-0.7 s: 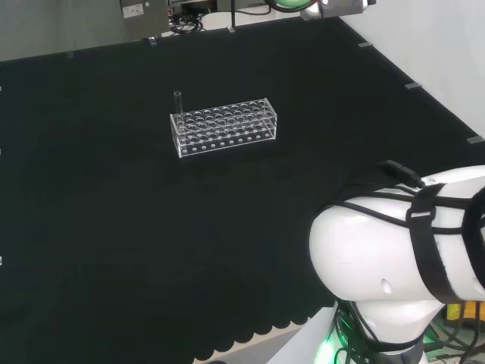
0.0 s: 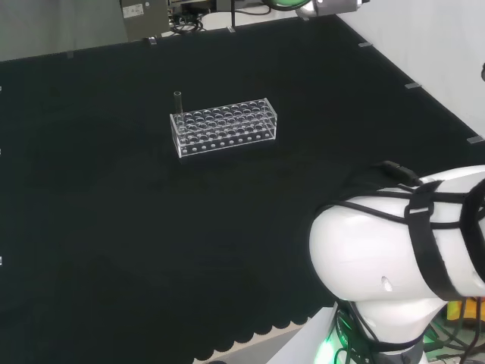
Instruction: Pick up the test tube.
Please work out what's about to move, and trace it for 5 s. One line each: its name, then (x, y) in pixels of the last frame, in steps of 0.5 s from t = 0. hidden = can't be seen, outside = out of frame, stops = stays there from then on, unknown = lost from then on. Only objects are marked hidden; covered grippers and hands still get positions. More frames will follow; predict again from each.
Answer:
robot's hand: outside outside outside (195, 1) (182, 32) (181, 56) (184, 73) (187, 89) (188, 102) (188, 106) (184, 107)

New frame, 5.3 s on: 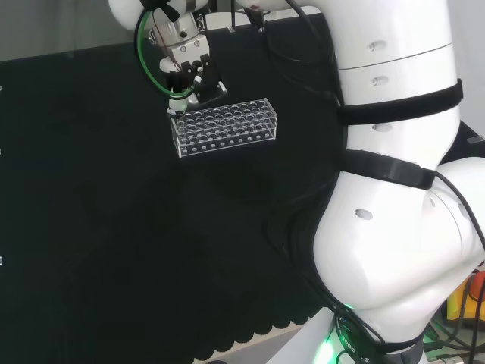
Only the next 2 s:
clear glass test tube: (180, 115) (180, 115) (176, 115) (175, 109) (175, 104)
robot's hand: (175, 107) (174, 106) (168, 105) (170, 101) (170, 83)

